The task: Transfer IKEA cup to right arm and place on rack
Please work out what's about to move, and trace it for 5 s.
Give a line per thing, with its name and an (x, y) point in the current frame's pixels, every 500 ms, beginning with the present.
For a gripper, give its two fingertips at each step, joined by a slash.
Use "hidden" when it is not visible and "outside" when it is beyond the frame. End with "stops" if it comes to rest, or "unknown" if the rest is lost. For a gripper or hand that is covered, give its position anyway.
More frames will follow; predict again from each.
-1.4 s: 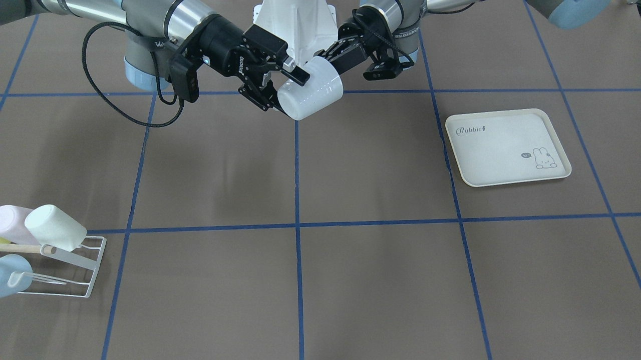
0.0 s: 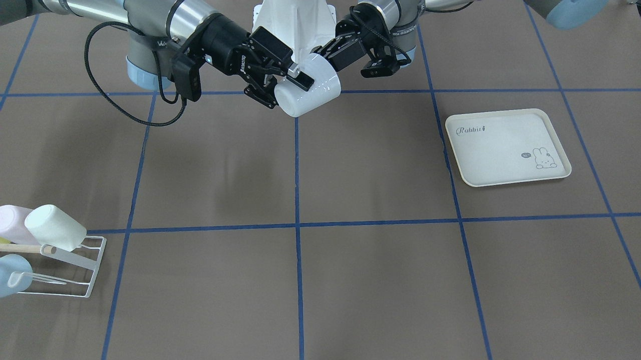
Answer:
pale blue-white plastic cup: (307, 86) (303, 85) (226, 135) (136, 194) hidden hidden (0, 308) (0, 296) (6, 288) (14, 280) (25, 282)
robot's left gripper: (304, 82)/(307, 82) (299, 78)/(323, 71) (321, 68)/(345, 52) (372, 93)/(382, 74) (421, 122)/(412, 109) (474, 119)/(457, 110) (482, 119)/(464, 110) stops
robot's right gripper: (310, 88)/(302, 110) (307, 87)/(299, 109) (254, 117)/(247, 141) (149, 196)/(133, 212) (27, 261)/outside outside outside outside (3, 294)/outside (16, 287)/outside (25, 284)/outside

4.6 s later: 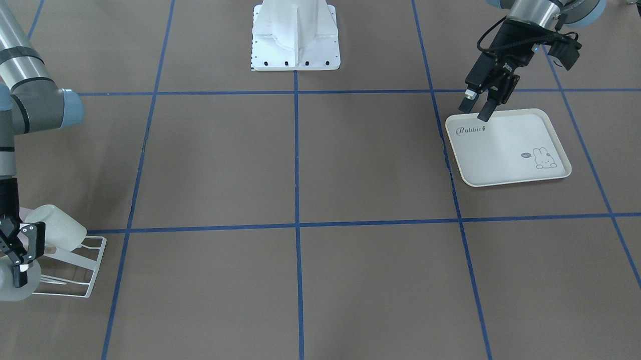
pale blue-white plastic cup: (15, 279) (27, 282) (36, 285) stops
robot's left gripper: (481, 120)/(464, 112) (481, 120)/(463, 112) (481, 120)/(463, 111) (501, 122)/(476, 114) (582, 121)/(542, 113) outside/(619, 103) outside outside outside stops
robot's right gripper: (18, 286)/outside (26, 283)/outside (38, 276)/outside (26, 264)/outside outside outside outside outside outside outside outside

